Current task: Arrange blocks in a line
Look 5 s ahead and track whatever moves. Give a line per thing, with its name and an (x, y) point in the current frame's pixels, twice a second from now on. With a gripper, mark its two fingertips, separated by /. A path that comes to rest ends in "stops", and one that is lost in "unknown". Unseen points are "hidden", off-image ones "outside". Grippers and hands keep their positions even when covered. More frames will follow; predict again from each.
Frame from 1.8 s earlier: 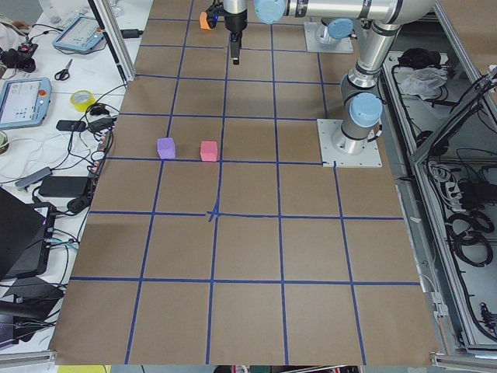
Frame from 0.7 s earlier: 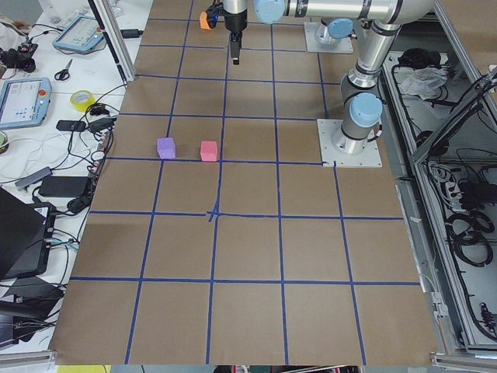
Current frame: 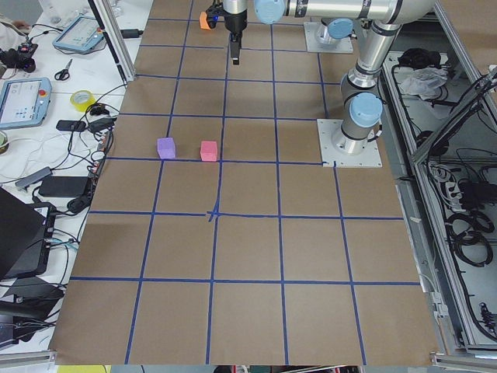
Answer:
orange block: (206, 21) (206, 21) (206, 21) (206, 21) (206, 21) (206, 21) (206, 21) (204, 32) (200, 50) (198, 67) (197, 74)
robot's right gripper: outside outside (197, 8)/outside (197, 19)/(202, 9) (200, 21)/(203, 12) (203, 25)/(205, 16) (204, 26)/(206, 20) (200, 32)/(201, 26) (199, 55)/(198, 48) (196, 76)/(196, 68) (193, 82)/(194, 75)

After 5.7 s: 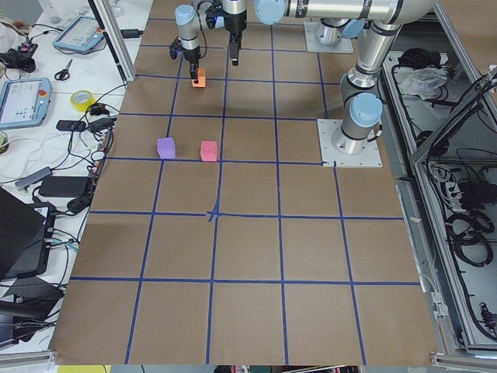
orange block: (199, 78) (199, 78) (200, 78) (200, 78) (200, 78) (200, 78) (200, 78) (200, 78) (200, 78) (197, 77) (190, 90)
robot's left gripper: (236, 66)/(238, 51) (230, 65)/(232, 51) (225, 71)/(227, 56) (222, 74)/(223, 59) (210, 76)/(210, 62) (197, 74)/(198, 60) (191, 77)/(191, 63) (194, 83)/(193, 70) (196, 85)/(195, 73) (198, 83)/(197, 75) (186, 90)/(185, 82)
robot's right gripper: (197, 83)/(198, 76) (197, 84)/(198, 76) (197, 85)/(198, 74) (195, 62)/(197, 50) (206, 21)/(210, 10) outside outside outside outside outside outside

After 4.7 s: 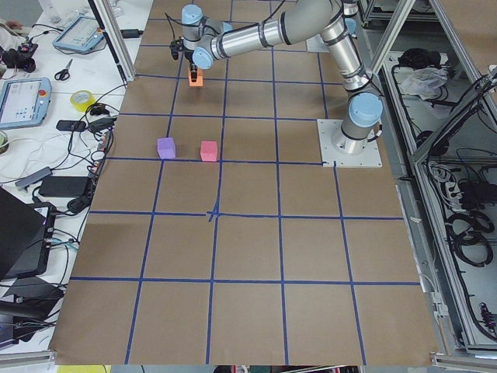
orange block: (196, 77) (186, 99) (177, 120) (183, 138) (187, 143) (189, 145) (191, 146) stops
robot's left gripper: (194, 82)/(193, 74) (181, 98)/(180, 90) (174, 127)/(174, 118) (181, 144)/(181, 135) (184, 149)/(184, 139) (185, 151)/(186, 141) (187, 152)/(187, 143) (189, 154)/(190, 144) (189, 155)/(190, 142) (187, 150)/(188, 137) (190, 116)/(193, 103)

